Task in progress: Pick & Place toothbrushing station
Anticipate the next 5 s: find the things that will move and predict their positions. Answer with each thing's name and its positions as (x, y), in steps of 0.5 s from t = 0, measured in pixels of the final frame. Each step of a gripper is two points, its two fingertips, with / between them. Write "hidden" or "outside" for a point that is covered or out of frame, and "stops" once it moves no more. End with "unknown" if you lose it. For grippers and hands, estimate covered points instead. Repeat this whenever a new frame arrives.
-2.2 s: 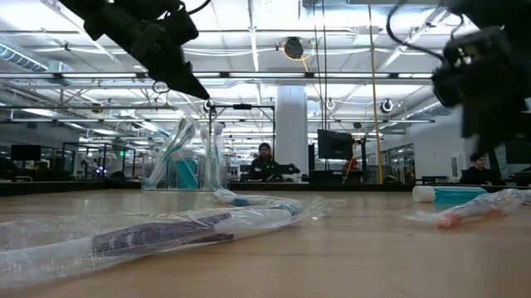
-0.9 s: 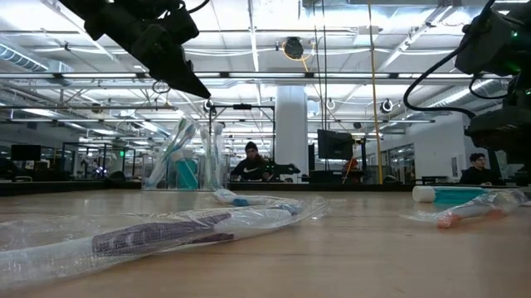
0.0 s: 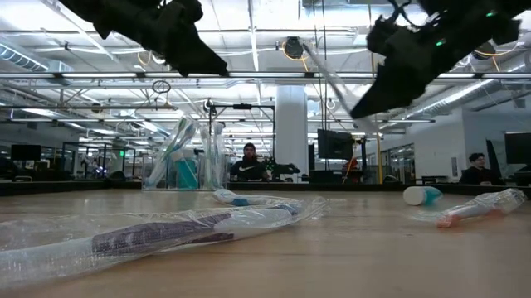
wrapped purple toothbrush: (338, 88) (274, 71) (236, 93) (237, 96) (237, 99) (236, 102) (235, 105) (233, 108) (231, 110) (229, 106) (230, 69)
robot's left gripper: (227, 73)/(226, 67) (223, 80)/(226, 68) (230, 100)/(235, 87) (240, 119)/(246, 107) (244, 107)/(249, 95) (242, 110)/(247, 98) (240, 113)/(244, 105) (240, 113)/(241, 111) (239, 114)/(240, 113) (235, 118)/(237, 117) (229, 73)/(230, 71)
robot's right gripper: (351, 117)/(351, 117) (289, 90)/(289, 89) (262, 100)/(262, 99) (263, 103)/(262, 102) (264, 104)/(263, 103) (266, 105)/(266, 104) (266, 106)/(266, 104) (266, 107)/(265, 104) (261, 106)/(260, 103) (258, 101)/(258, 96) (274, 70)/(278, 66)

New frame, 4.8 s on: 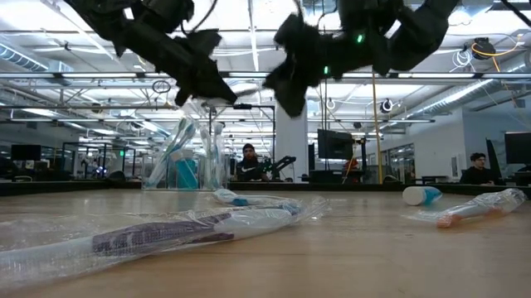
wrapped purple toothbrush: (227, 97) (242, 49) (271, 37) (283, 45) (278, 60) (276, 67) (269, 75) (261, 84) (252, 93) (240, 117) (229, 140)
robot's left gripper: (236, 100)/(236, 99) (231, 60)/(231, 59) (269, 47)/(269, 46) (279, 57)/(279, 56) (276, 74)/(276, 73) (275, 78)/(276, 76) (274, 79)/(276, 75) (244, 95)/(250, 91) (183, 67)/(186, 60) (174, 66)/(177, 60) (175, 71)/(178, 65)
robot's right gripper: (262, 84)/(265, 78) (290, 68)/(293, 69) (285, 68)/(287, 75) (288, 41)/(291, 54) (291, 32)/(293, 41) (292, 40)/(292, 41) (290, 48)/(290, 49) (292, 51)/(292, 51) (258, 61)/(258, 62) (219, 68)/(219, 68) (227, 108)/(228, 108)

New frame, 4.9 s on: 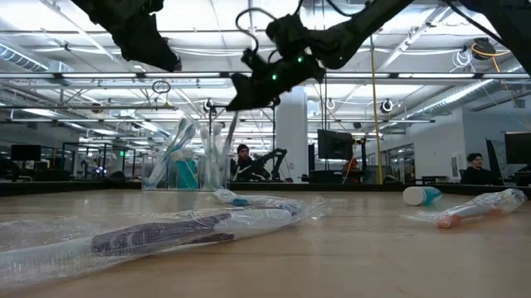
robot's left gripper: (175, 71)/(178, 65) (176, 71)/(179, 65) (180, 66)/(183, 60) (186, 58)/(189, 52) (193, 46)/(196, 39) (195, 42)/(198, 36) (192, 47)/(194, 36) (179, 66)/(178, 49) (171, 68)/(168, 45) (174, 66)/(171, 44) (189, 56)/(187, 36)
robot's right gripper: (228, 106)/(228, 106) (226, 111)/(230, 111) (221, 105)/(230, 106) (229, 117)/(231, 117) (229, 130)/(230, 130) (225, 130)/(232, 131) (253, 113)/(260, 114) (284, 122)/(290, 125) (262, 137)/(271, 147) (245, 123)/(253, 139) (242, 153)/(254, 163)

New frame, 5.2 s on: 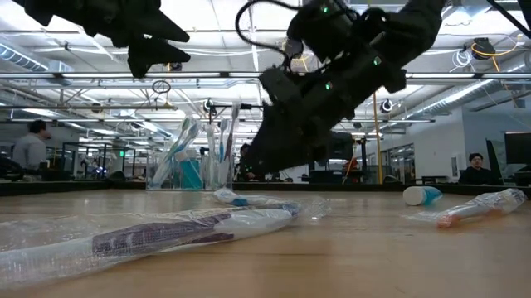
wrapped blue toothbrush: (256, 202) (256, 180) (257, 138) (258, 96) (260, 65) (262, 61) (260, 64) (259, 69) (257, 73) (235, 88) (180, 87)
robot's left gripper: (192, 58)/(190, 40) (198, 56)/(199, 40) (198, 58)/(199, 42) (198, 58)/(199, 43) (210, 62)/(211, 48) (250, 60)/(251, 43) (251, 54)/(252, 38) (252, 49)/(252, 42) (251, 52)/(251, 51) (233, 73)/(233, 72) (168, 64)/(169, 64)
robot's right gripper: (242, 164)/(254, 174) (229, 199)/(243, 208) (234, 204)/(234, 205) (236, 92)/(236, 92) (246, 34)/(246, 34) (246, 34)/(246, 34) (246, 34)/(246, 34) (246, 34)/(246, 34) (247, 40)/(248, 41) (250, 48)/(253, 53) (252, 55)/(256, 61)

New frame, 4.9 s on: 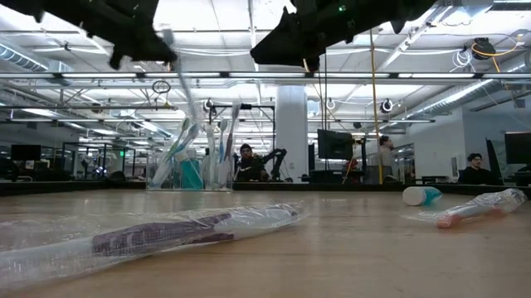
wrapped blue toothbrush: (183, 81) (156, 123) (157, 148) (160, 150) stops
robot's left gripper: (178, 58)/(178, 58) (156, 97)/(157, 97) (161, 137)/(164, 137) (163, 138)/(166, 138) (163, 139)/(165, 139) (165, 140)/(167, 141) (158, 141)/(165, 143) (158, 115)/(169, 115) (178, 93)/(184, 85) stops
robot's right gripper: (251, 53)/(255, 59) (252, 54)/(255, 60) (252, 54)/(255, 60) (252, 54)/(255, 60) (252, 54)/(255, 60) (252, 54)/(255, 60) (252, 55)/(255, 60) (252, 56)/(255, 60) (250, 39)/(250, 45) (288, 41)/(285, 60) (484, 163)/(489, 167)

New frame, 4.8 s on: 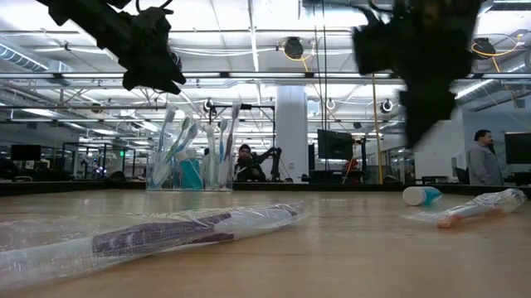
wrapped orange toothbrush: (475, 209) (475, 209) (463, 210) (452, 210) (453, 210) (458, 210) (464, 212) (458, 204) (396, 154) (302, 79) (243, 75)
teal mouthwash bottle with white cap: (422, 196) (422, 196) (422, 196) (422, 196) (422, 196) (422, 196) (422, 196) (413, 195) (408, 195) stops
robot's left gripper: (181, 92)/(186, 83) (181, 92)/(186, 83) (180, 93)/(186, 84) (185, 87)/(191, 77) (185, 87)/(191, 77) (189, 83)/(194, 73) (189, 82)/(194, 72) (190, 81)/(195, 71) (190, 81)/(195, 71) (196, 72)/(200, 62) (197, 41)/(200, 32)
robot's right gripper: (407, 136)/(408, 147) (493, 174)/(504, 174) (507, 213)/(522, 214) (433, 172)/(447, 177) (438, 200)/(452, 208) (463, 182)/(479, 191) (453, 206)/(468, 212) (430, 200)/(432, 202) (358, 153)/(358, 153) (290, 38)/(290, 38) (250, 22)/(250, 22)

